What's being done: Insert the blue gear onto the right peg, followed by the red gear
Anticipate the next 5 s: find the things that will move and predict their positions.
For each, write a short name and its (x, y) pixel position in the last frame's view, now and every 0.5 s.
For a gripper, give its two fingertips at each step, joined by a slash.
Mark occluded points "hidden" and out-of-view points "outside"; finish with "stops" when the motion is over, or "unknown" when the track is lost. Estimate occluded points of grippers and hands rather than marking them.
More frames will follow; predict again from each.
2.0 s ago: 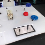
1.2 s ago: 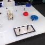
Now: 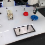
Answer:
blue gear: (34, 18) (34, 18) (34, 18) (35, 18) (35, 18) (35, 18) (36, 16) (36, 15) (35, 16) (33, 19) (31, 22)
robot gripper: (35, 14)/(44, 12) (33, 18)/(44, 16) (30, 21)/(41, 19) (30, 20)/(40, 18) (30, 19)/(39, 18) (31, 19)/(38, 18) (32, 17)/(40, 16) (32, 17)/(40, 15) (30, 17)/(39, 16) (28, 20)/(37, 18) (26, 24)/(36, 22)

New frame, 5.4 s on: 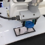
blue gear: (29, 24) (29, 25) (29, 25) (29, 25) (29, 25) (28, 26) (28, 27) (28, 28) stops
robot gripper: (24, 26)/(34, 24) (24, 27)/(34, 25) (24, 27)/(34, 25) (24, 27)/(34, 25) (23, 27)/(34, 25) (23, 27)/(33, 26) (23, 29)/(33, 27) (23, 30)/(33, 28) (22, 28)/(35, 26) (23, 23)/(36, 20) (23, 18)/(36, 16)

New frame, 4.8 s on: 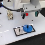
red gear: (26, 14) (26, 14) (26, 14) (26, 14) (26, 14) (26, 14) (26, 14) (26, 14) (26, 14) (28, 11) (28, 11)
robot gripper: (23, 19)/(37, 17) (23, 17)/(35, 15) (22, 15)/(33, 14) (21, 14)/(32, 13) (21, 15)/(31, 14) (21, 16)/(31, 14) (21, 16)/(31, 14) (22, 16)/(30, 15) (23, 16)/(29, 15) (25, 13)/(31, 12) (25, 13)/(32, 12)

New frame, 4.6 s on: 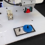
red gear: (28, 11) (28, 10) (29, 14) (30, 18) (31, 21) (30, 23) (30, 25) (29, 25) (29, 24) stops
robot gripper: (25, 13)/(31, 12) (25, 13)/(32, 12) (26, 17)/(33, 15) (27, 21)/(34, 19) (27, 24)/(35, 23) (26, 26)/(34, 24) (26, 28)/(34, 26) (25, 27)/(33, 26) (25, 27)/(33, 26) (25, 27)/(33, 26) (25, 27)/(33, 26)

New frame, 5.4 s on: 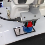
red gear: (30, 24) (30, 24) (30, 24) (30, 25) (30, 25) (30, 24) (29, 25) (29, 25) (29, 26) (29, 27) (28, 28)
robot gripper: (26, 27)/(34, 25) (26, 27)/(34, 26) (27, 27)/(34, 26) (27, 27)/(34, 26) (26, 28)/(34, 26) (26, 27)/(34, 25) (26, 28)/(34, 26) (26, 28)/(33, 26) (25, 29)/(33, 27) (25, 29)/(33, 28) (25, 30)/(33, 28)

